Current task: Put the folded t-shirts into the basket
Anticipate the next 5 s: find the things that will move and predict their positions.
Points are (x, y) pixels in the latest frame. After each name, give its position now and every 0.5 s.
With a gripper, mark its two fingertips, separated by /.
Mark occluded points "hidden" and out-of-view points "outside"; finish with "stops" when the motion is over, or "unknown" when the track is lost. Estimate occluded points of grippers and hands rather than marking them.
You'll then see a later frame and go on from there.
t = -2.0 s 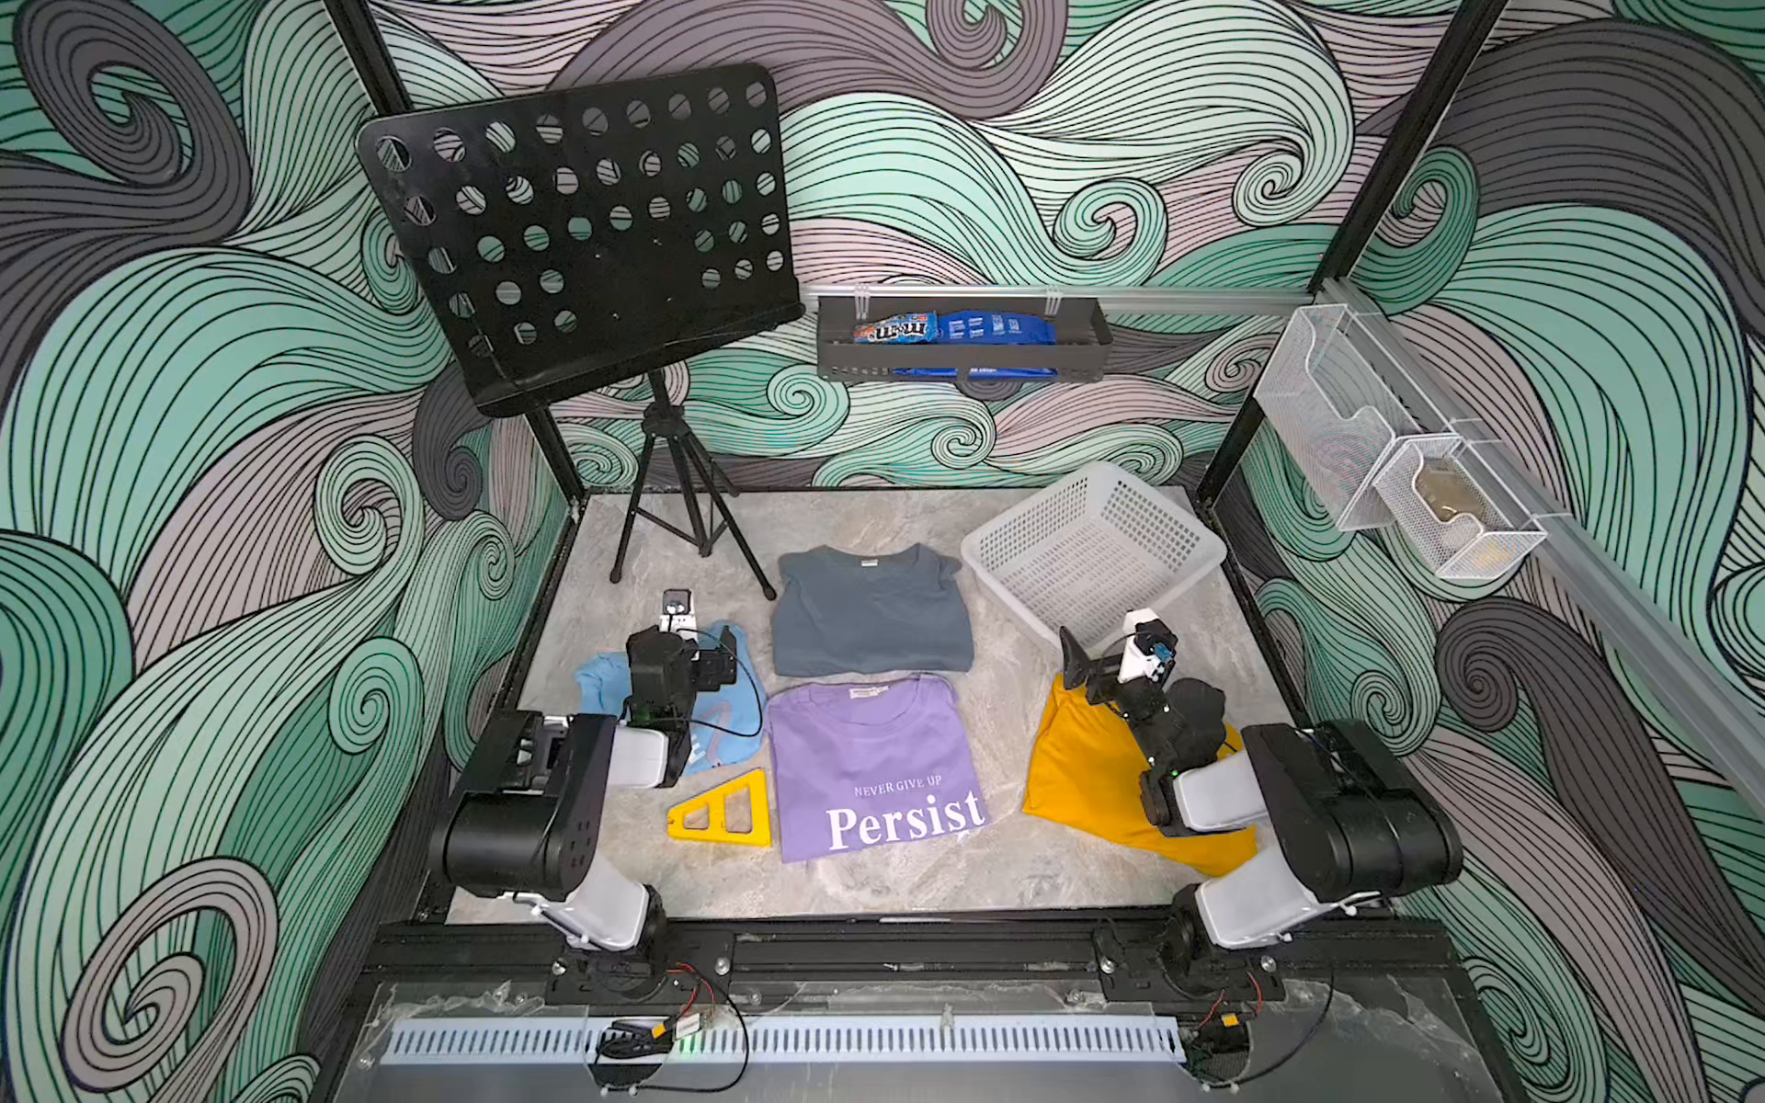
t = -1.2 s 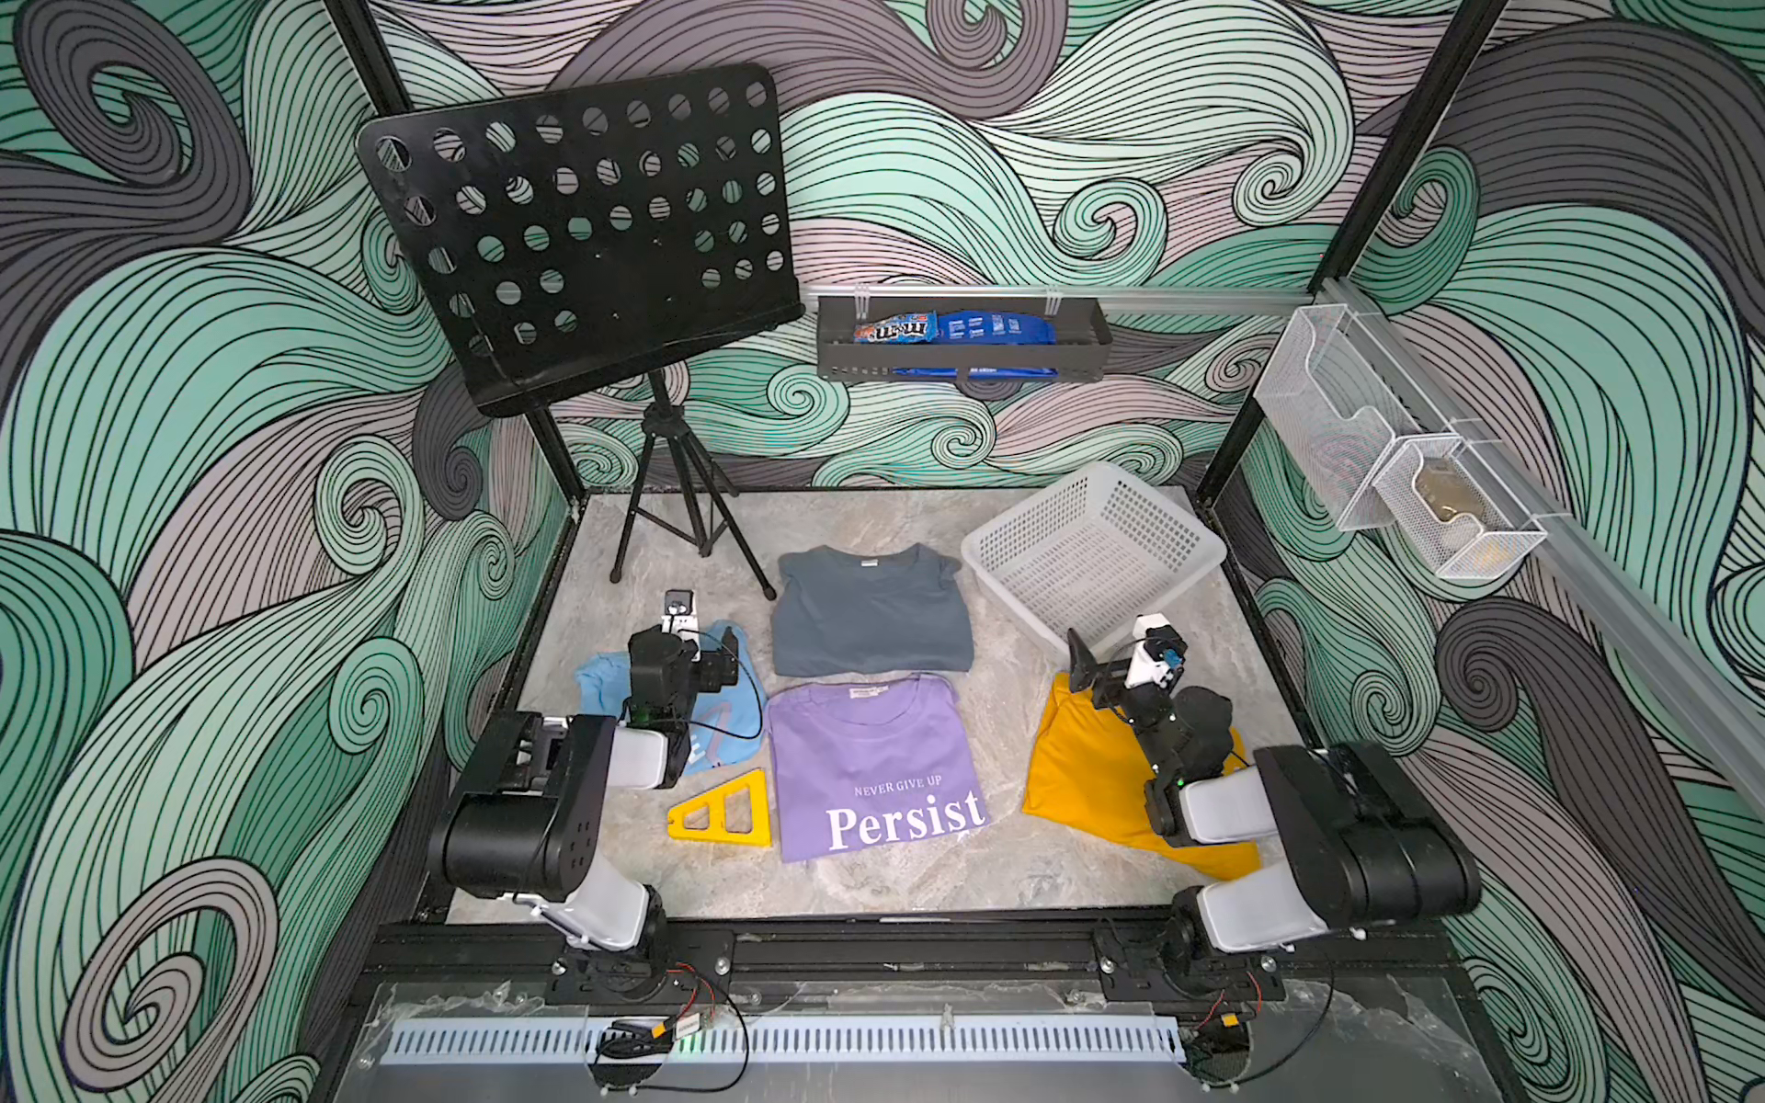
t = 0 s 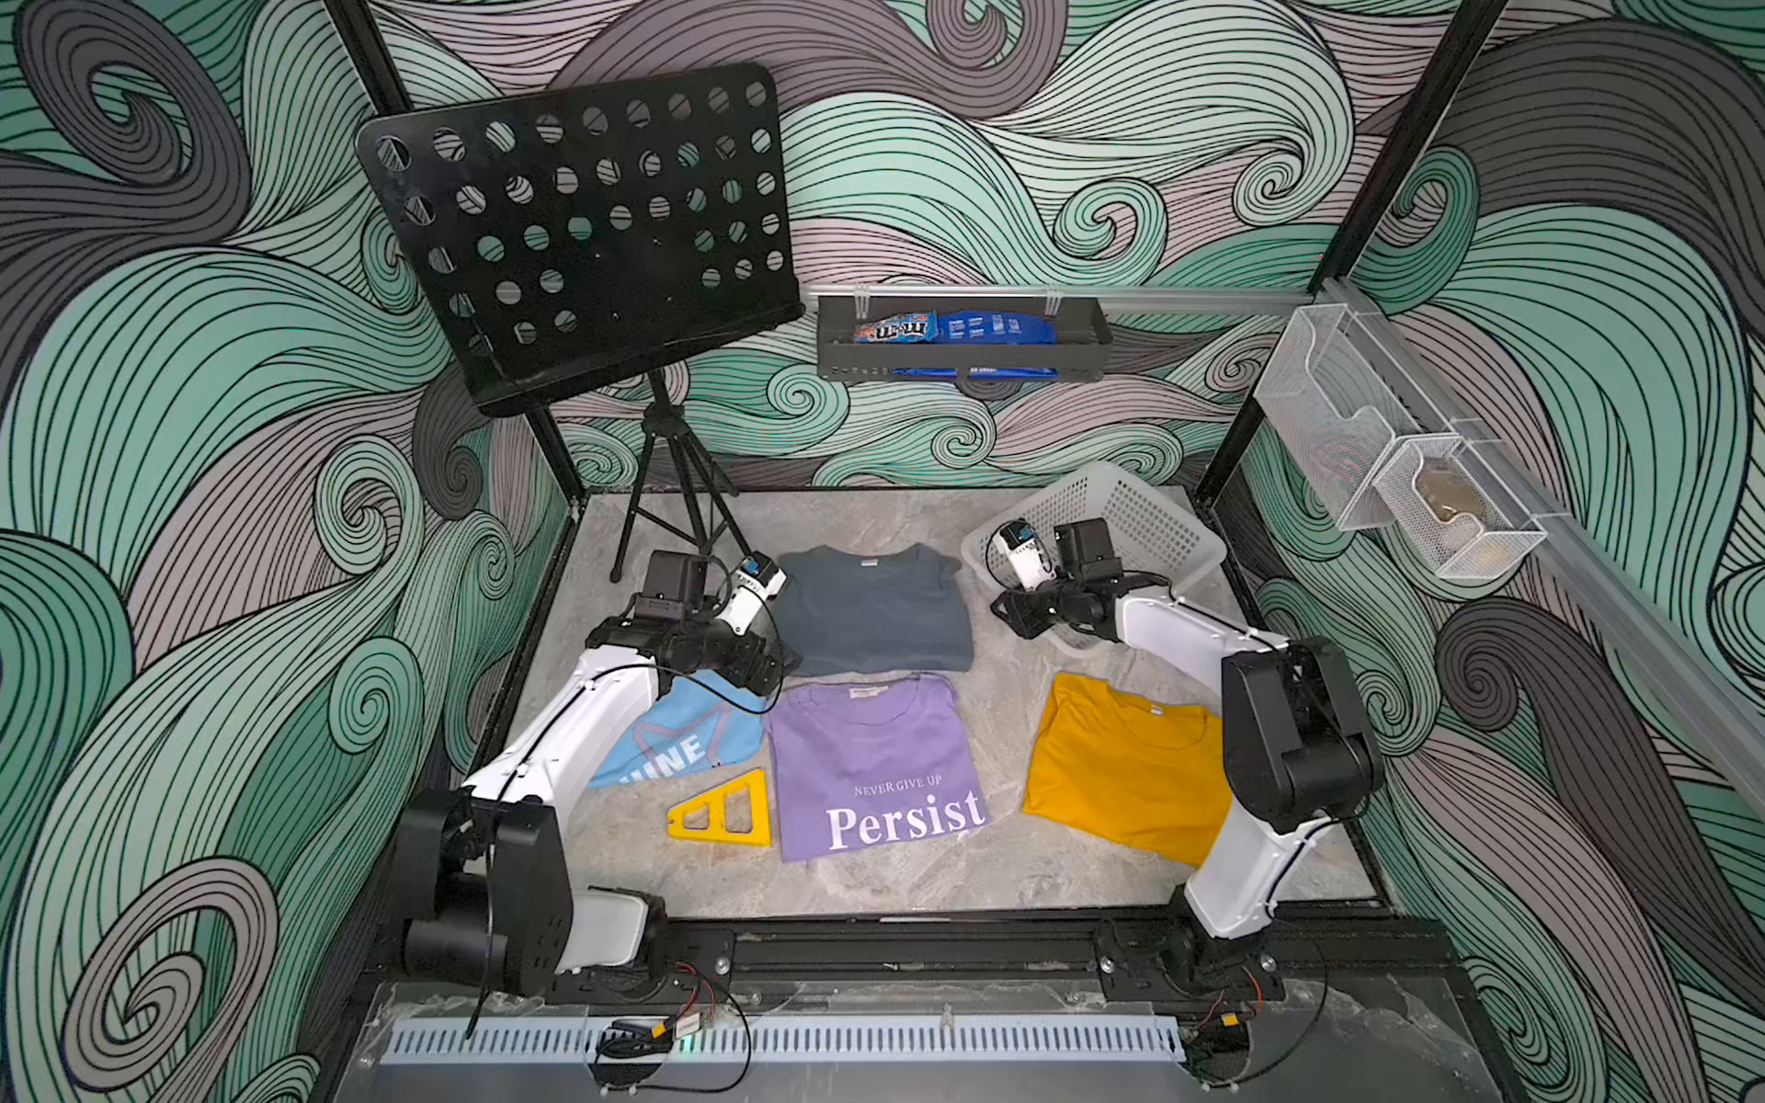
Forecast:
white plastic basket: (1092, 560) (1078, 551) (1064, 546) (1045, 543) stops
purple folded t-shirt: (874, 767) (874, 767) (874, 767) (874, 767) (874, 767) (874, 767) (887, 767) (900, 767) (910, 767) stops
robot's left gripper: (750, 628)/(799, 661) (753, 660)/(799, 698) (766, 673)/(810, 715) (778, 679)/(819, 725) (801, 661)/(839, 711) (769, 681)/(808, 719) (764, 709)/(799, 743) (801, 742)/(828, 781) (792, 699)/(828, 727) (810, 709)/(839, 730) (821, 723)/(834, 732)
robot's right gripper: (992, 609)/(1010, 597) (950, 569)/(963, 568) (925, 544)/(943, 548) (935, 525)/(973, 525) (1040, 632)/(1076, 608) (953, 724)/(971, 686) (927, 725)/(943, 698) (980, 738)/(996, 710) (969, 718)/(993, 685) stops

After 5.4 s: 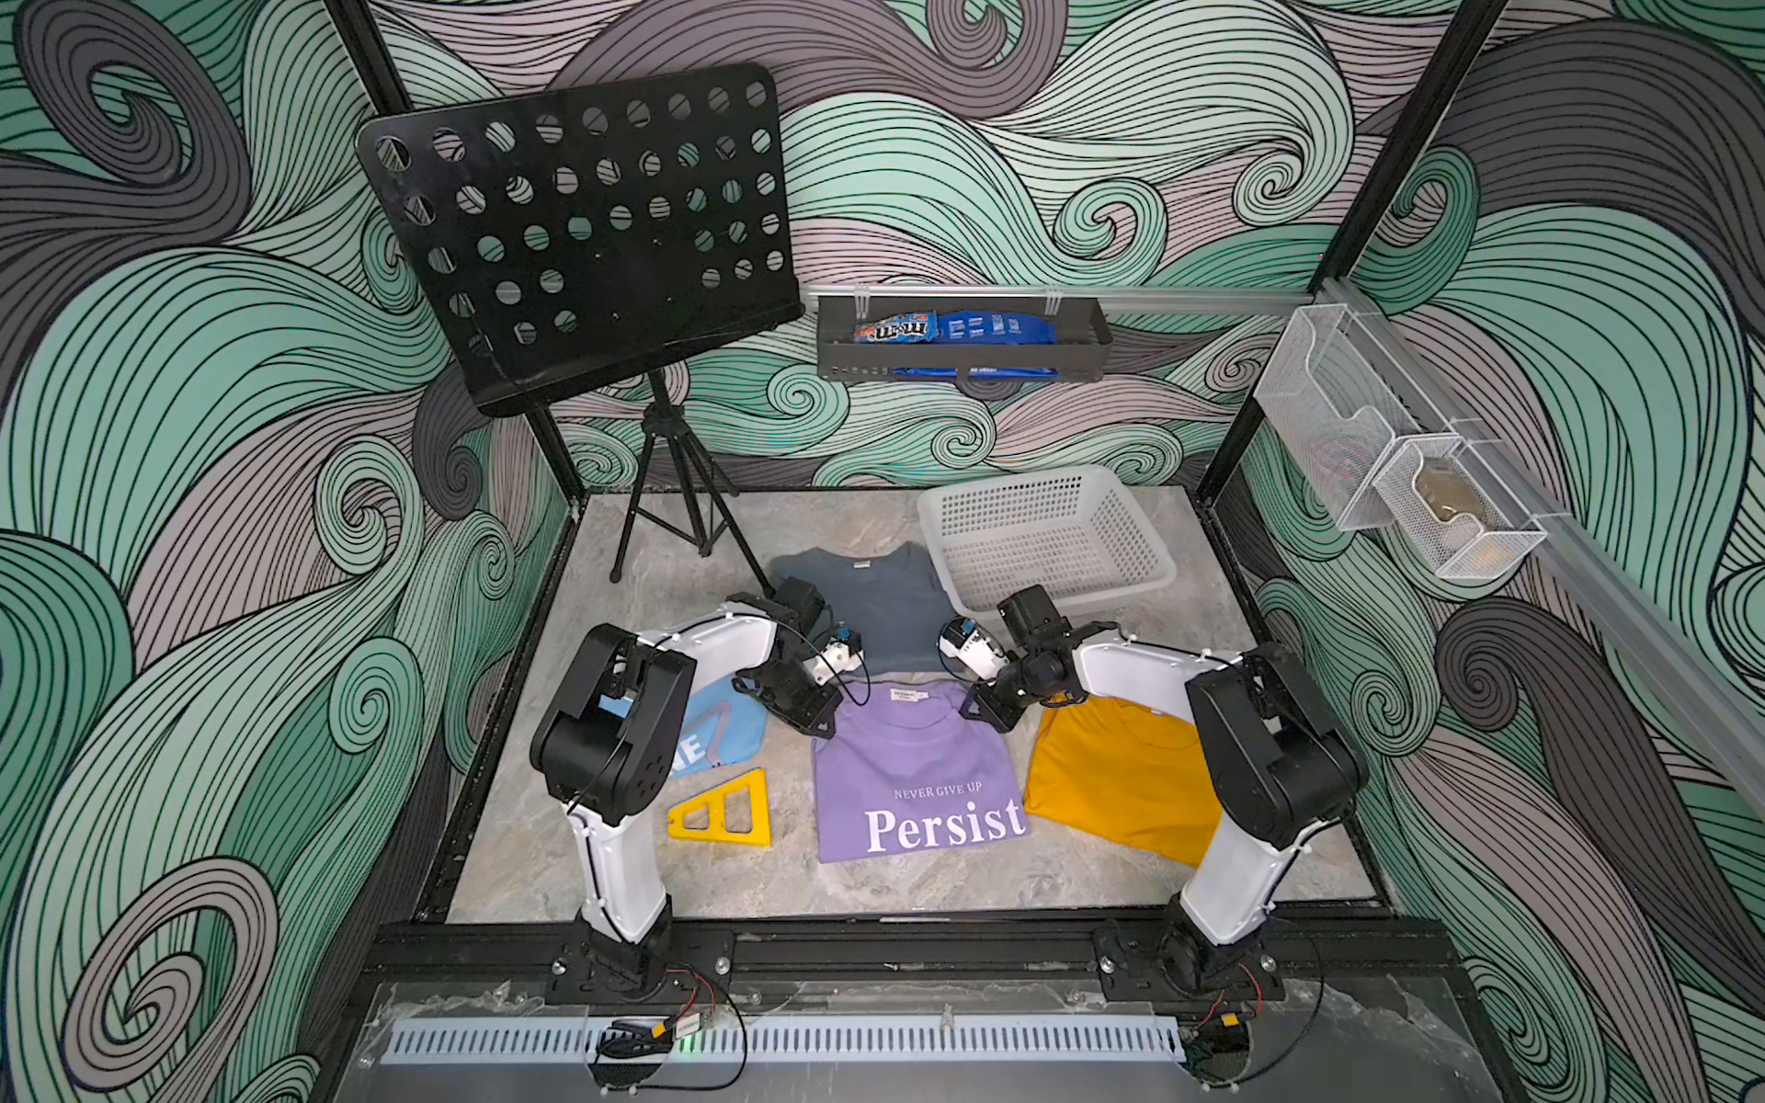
purple folded t-shirt: (916, 769) (935, 683) (969, 626) (1011, 590) (1053, 553) (1054, 550) (1044, 553) stops
orange-yellow folded t-shirt: (1144, 772) (1143, 772) (1142, 772) (1142, 772) (1142, 772) (1142, 772) (1142, 772) (1142, 772) (1136, 772) (1108, 771) (1079, 770)
robot's left gripper: (827, 733)/(831, 736) (840, 683)/(844, 687) (914, 541)/(918, 544) (987, 499)/(991, 501) (989, 536)/(993, 537) (983, 547)/(988, 549) (961, 527)/(976, 538) (933, 521)/(968, 549) (828, 576)/(869, 619) (793, 641)/(832, 680) (845, 669)/(879, 708)
robot's right gripper: (963, 714)/(966, 709) (973, 646)/(976, 640) (1071, 475)/(1077, 470) (1123, 434)/(1130, 431) (1126, 499)/(1133, 497) (1119, 511)/(1125, 509) (1094, 507)/(1110, 501) (1096, 483)/(1130, 470) (1090, 657)/(1128, 618) (1038, 777)/(1050, 739) (1017, 730)/(1036, 689)

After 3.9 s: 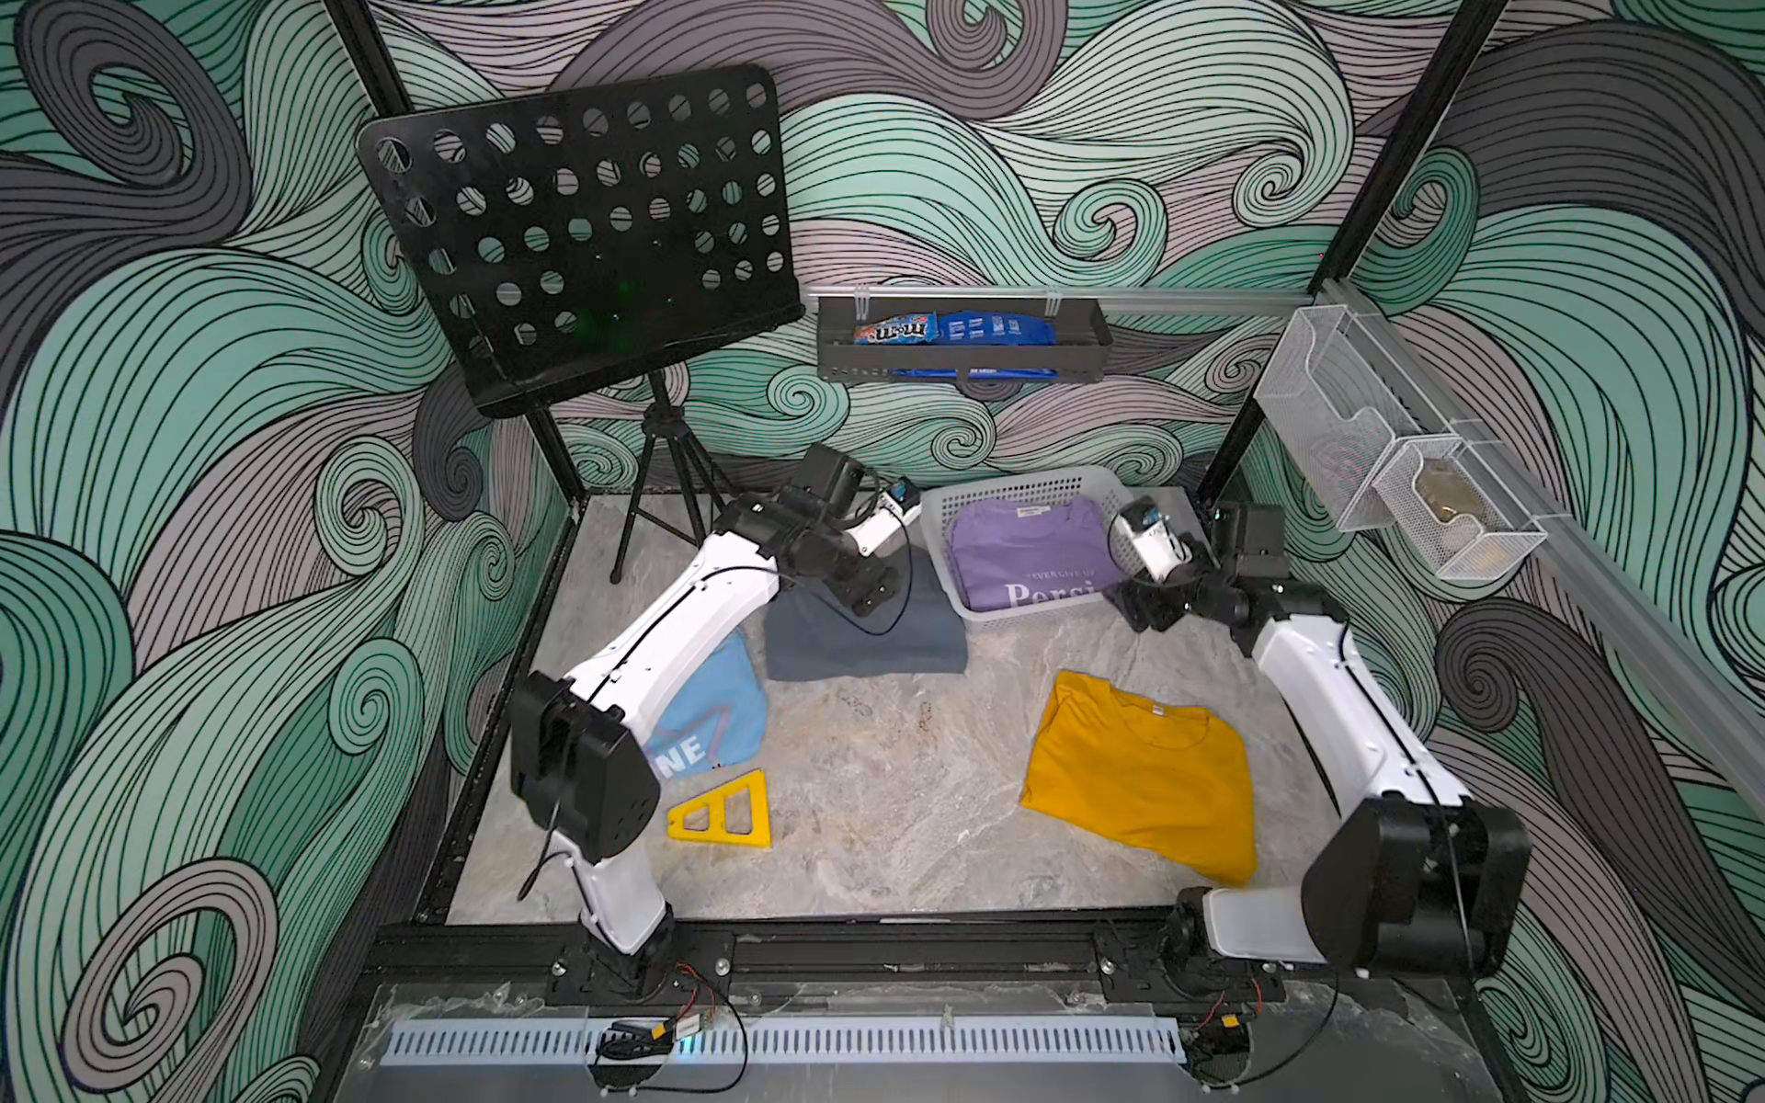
orange-yellow folded t-shirt: (1142, 772) (1113, 771) (1085, 770) (1056, 769) (1056, 769) (1056, 769) (1048, 753) (1040, 715) (1056, 606) (1078, 527) (1073, 518)
robot's left gripper: (854, 549)/(892, 590) (798, 636)/(837, 676) (817, 655)/(853, 693) (910, 704)/(946, 740) (934, 713)/(975, 744) (952, 714)/(985, 740) (968, 727)/(969, 728) (963, 677)/(965, 678) (974, 586)/(977, 587) (1013, 508)/(1015, 509) (1010, 515)/(1012, 516)
robot's right gripper: (1103, 593)/(1146, 558) (1054, 776)/(1070, 737) (985, 762)/(994, 715) (1104, 693)/(1143, 672) (1100, 717)/(1135, 701) (1099, 718)/(1123, 705) (1093, 715)/(1095, 713) (1105, 671)/(1107, 669) (1135, 562)/(1138, 559) (1156, 450)/(1160, 449) (1133, 451)/(1136, 450)

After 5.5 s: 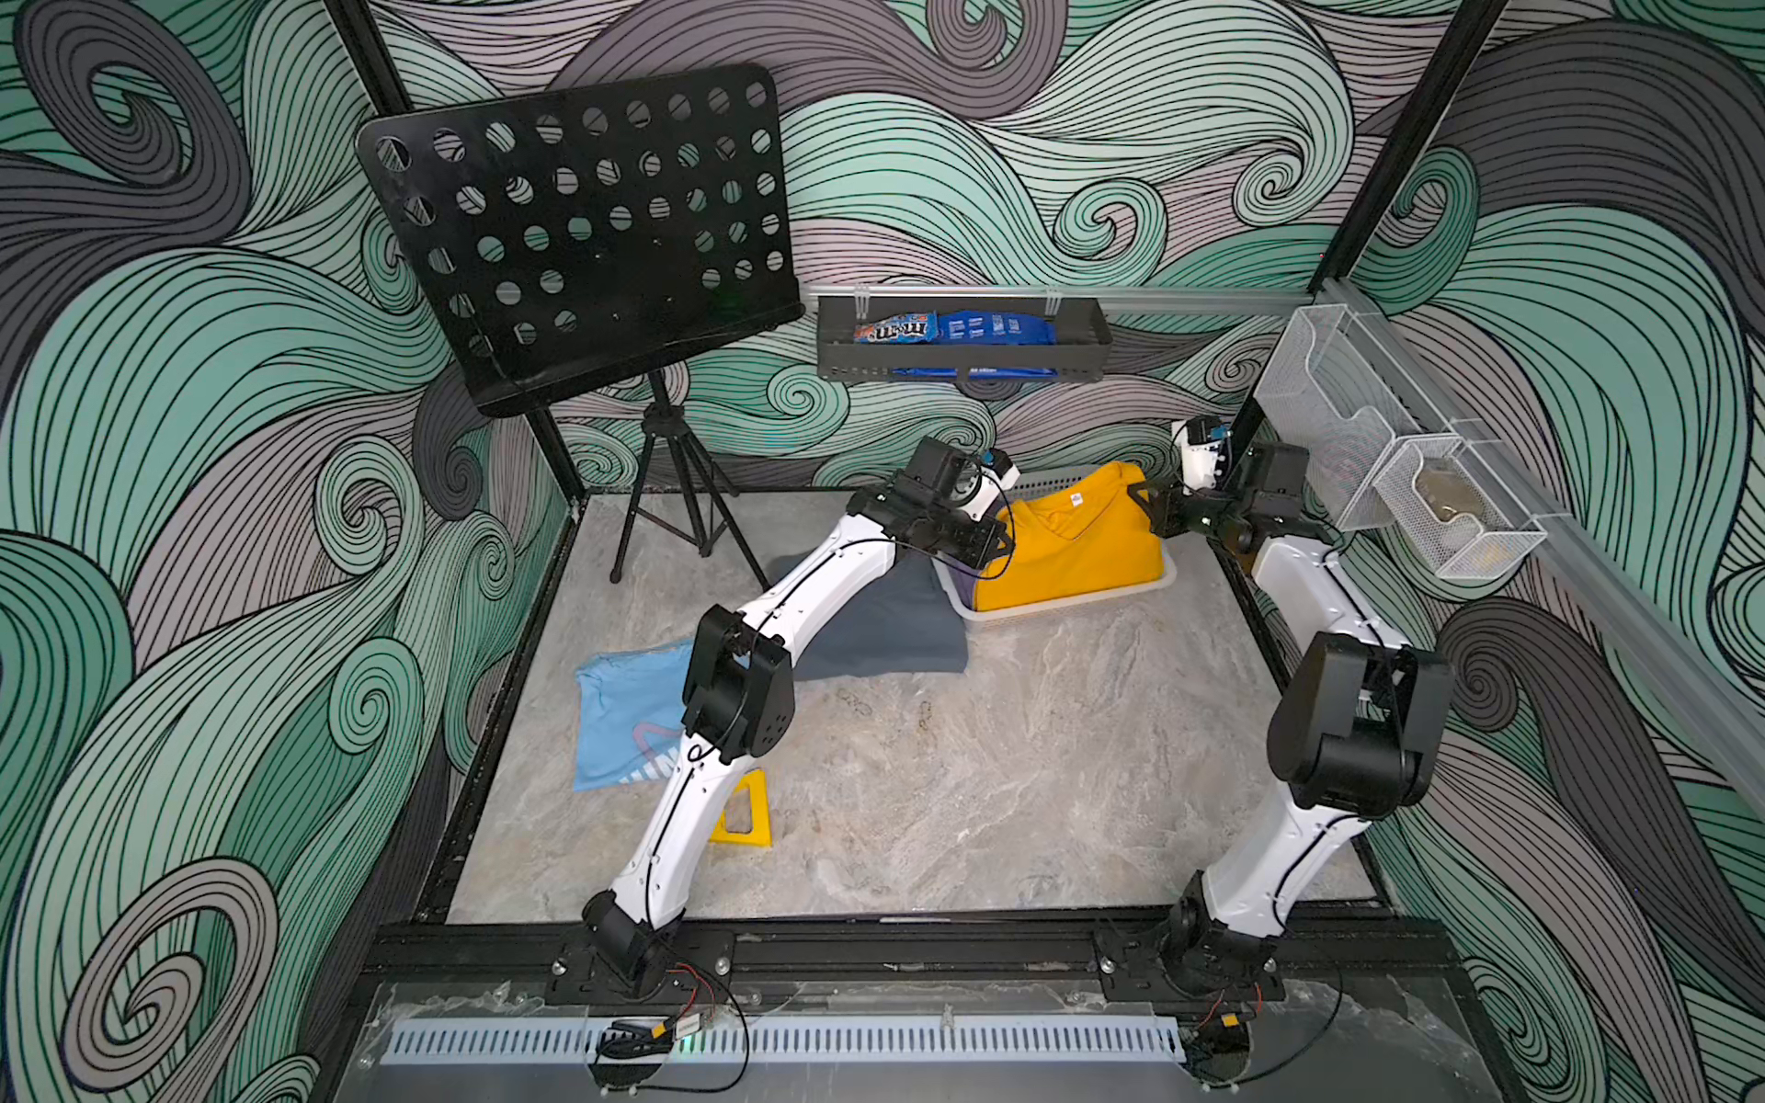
dark grey folded t-shirt: (866, 612) (866, 612) (866, 612) (866, 612) (866, 612) (866, 612) (862, 687) (876, 740) (892, 749) (907, 750) (918, 750)
yellow plastic triangle: (725, 811) (725, 811) (725, 811) (725, 811) (725, 811) (725, 811) (725, 815) (714, 838) stops
robot's left gripper: (1009, 546)/(1011, 547) (997, 551)/(999, 552) (978, 531)/(987, 536) (951, 520)/(984, 544) (877, 538)/(918, 577) (838, 592)/(871, 618) (834, 680)/(859, 718) (862, 736)/(890, 785) (781, 666)/(824, 693) (785, 684)/(826, 703) (825, 691)/(865, 705)
robot's right gripper: (1133, 488)/(1136, 487) (1117, 503)/(1121, 502) (1100, 492)/(1105, 491) (1083, 485)/(1109, 478) (1043, 558)/(1078, 523) (1009, 629)/(1042, 590) (1062, 613)/(1102, 583) (1053, 609)/(1091, 579) (951, 748)/(960, 704) (983, 797)/(984, 767) (1007, 719)/(1029, 676)

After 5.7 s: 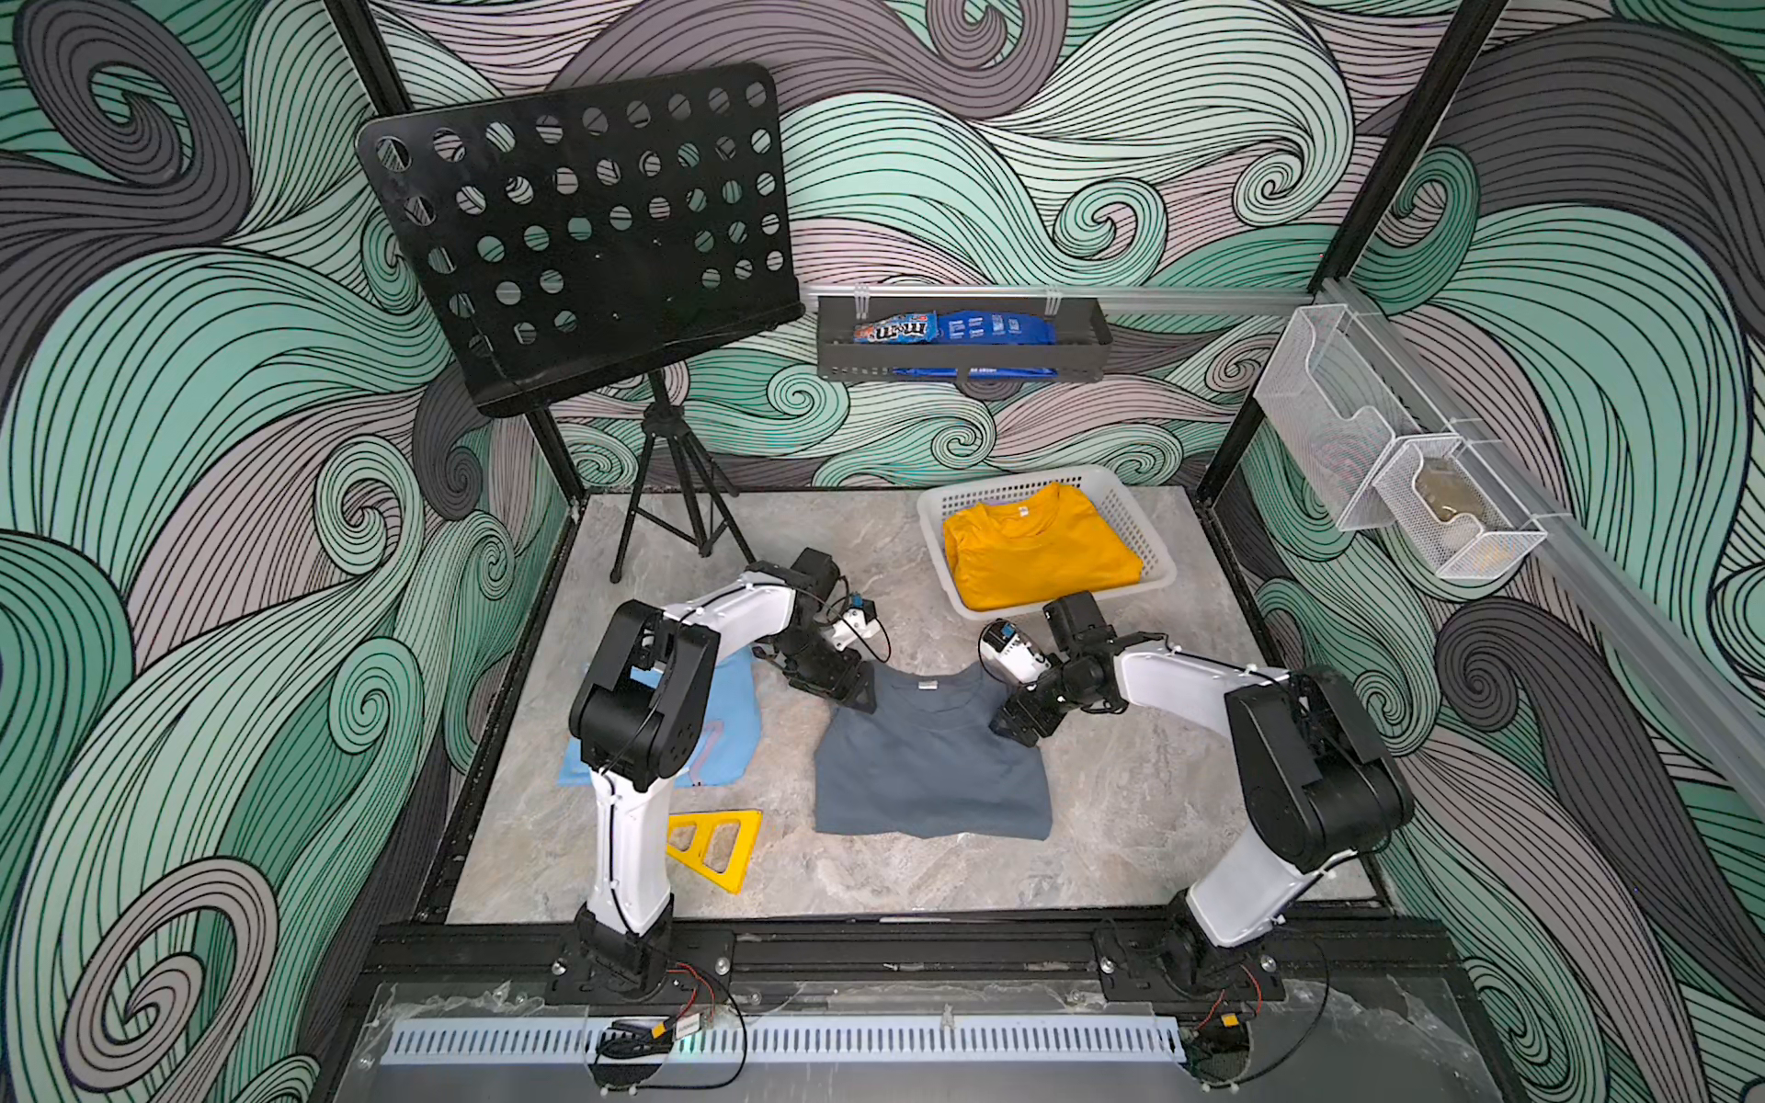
dark grey folded t-shirt: (932, 750) (938, 715) (945, 680) (966, 640) (1008, 593) (1050, 546) (1066, 535) (1064, 542) stops
robot's left gripper: (838, 699)/(873, 711) (858, 716)/(863, 717) (860, 682)/(865, 684) (885, 597)/(890, 599) (968, 496)/(974, 498) (1007, 510)/(1012, 511) (1011, 535)/(1017, 536) (1012, 543)/(1017, 544) (1021, 551)/(1027, 552) (1025, 559)/(1031, 559) (992, 538)/(997, 538)
robot's right gripper: (992, 730)/(1019, 695) (989, 719)/(993, 713) (1000, 673)/(1004, 666) (1041, 588)/(1046, 581) (1110, 470)/(1118, 466) (1133, 472)/(1141, 469) (1125, 496)/(1132, 493) (1130, 500)/(1137, 497) (1134, 495)/(1141, 492) (1120, 508)/(1127, 505) (1106, 502)/(1112, 498)

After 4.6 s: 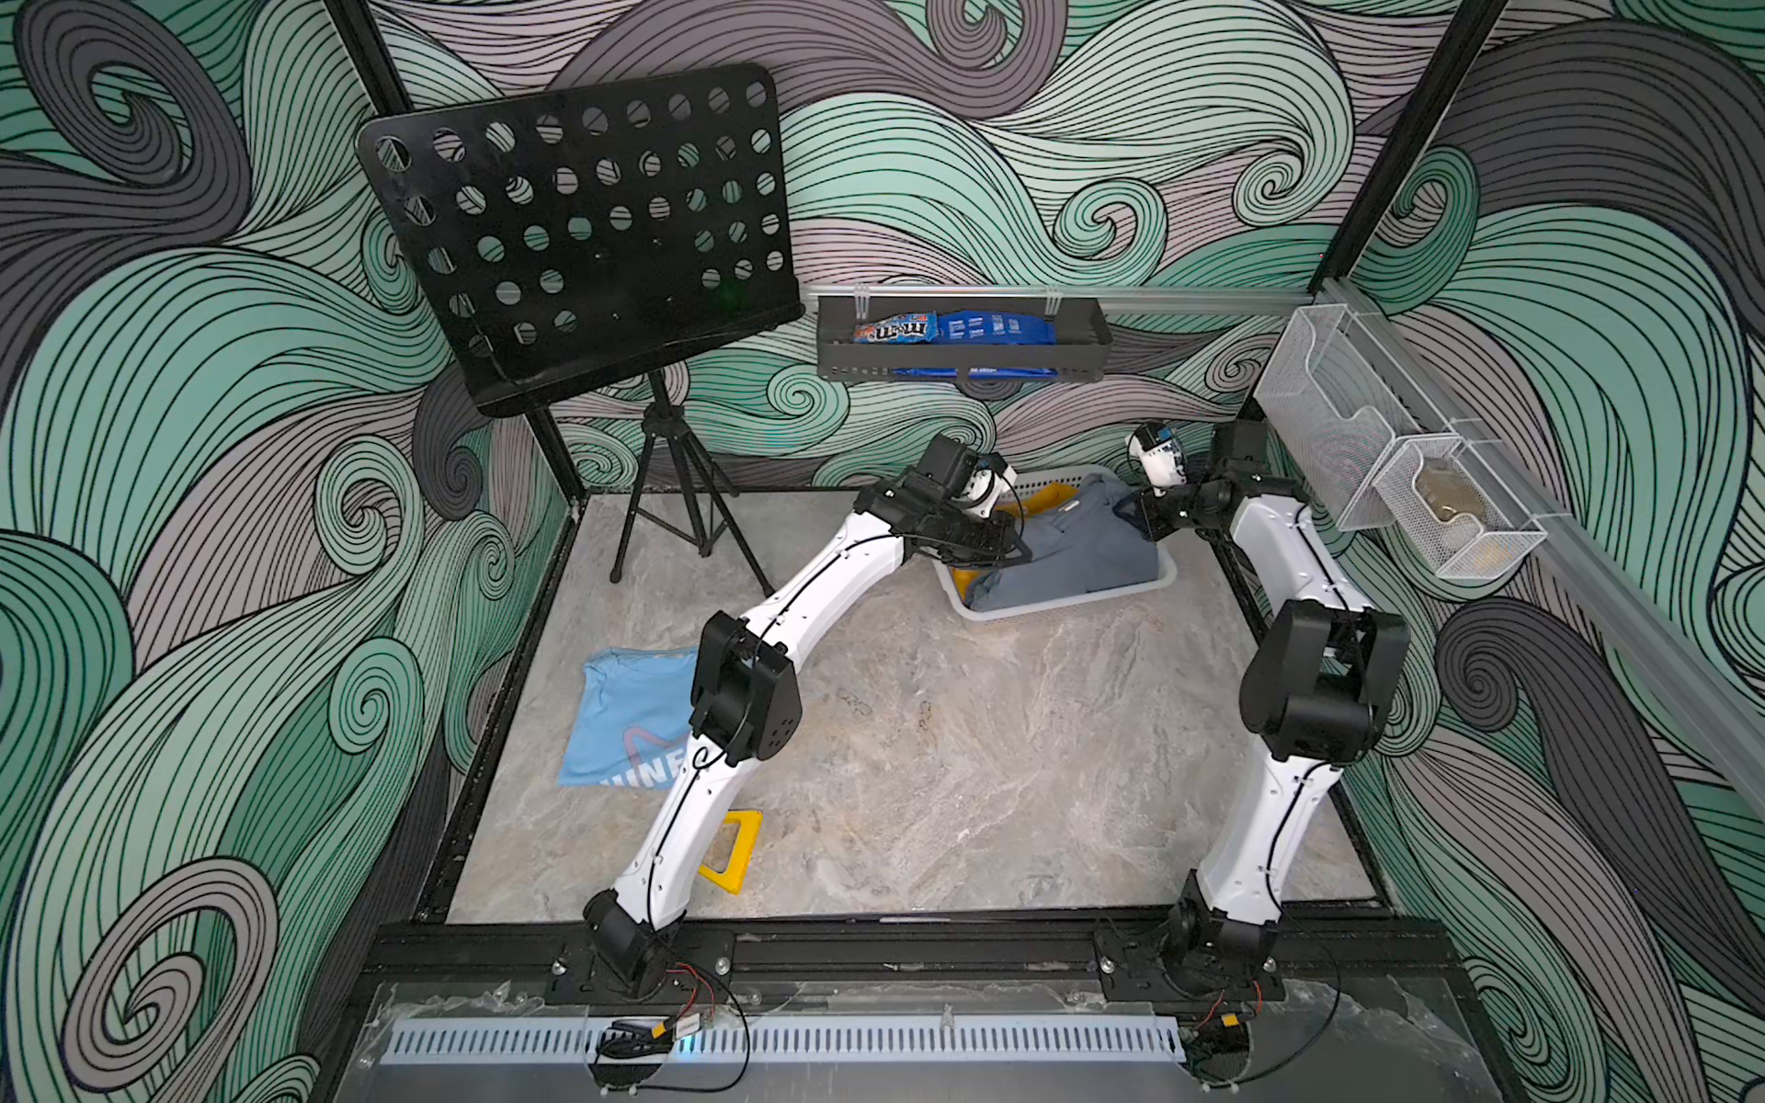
light blue folded t-shirt: (662, 714) (662, 714) (662, 714) (662, 714) (662, 714) (662, 714) (662, 714) (662, 714) (701, 720) (739, 725) (775, 739)
robot's left gripper: (1021, 557)/(1027, 556) (986, 538)/(991, 538) (966, 522)/(983, 529) (939, 495)/(974, 521) (883, 491)/(928, 523) (776, 566)/(826, 595) (719, 599)/(776, 625) (685, 683)/(727, 711) (724, 709)/(761, 730) (773, 722)/(811, 737) (806, 732)/(843, 745)
robot's right gripper: (1119, 509)/(1126, 506) (1100, 503)/(1107, 499) (1087, 502)/(1106, 495) (1092, 483)/(1123, 471) (1000, 503)/(1023, 486) (947, 553)/(961, 542) (969, 534)/(995, 514) (1009, 569)/(1052, 529) (946, 595)/(975, 562) (888, 589)/(911, 565) (887, 585)/(910, 560)

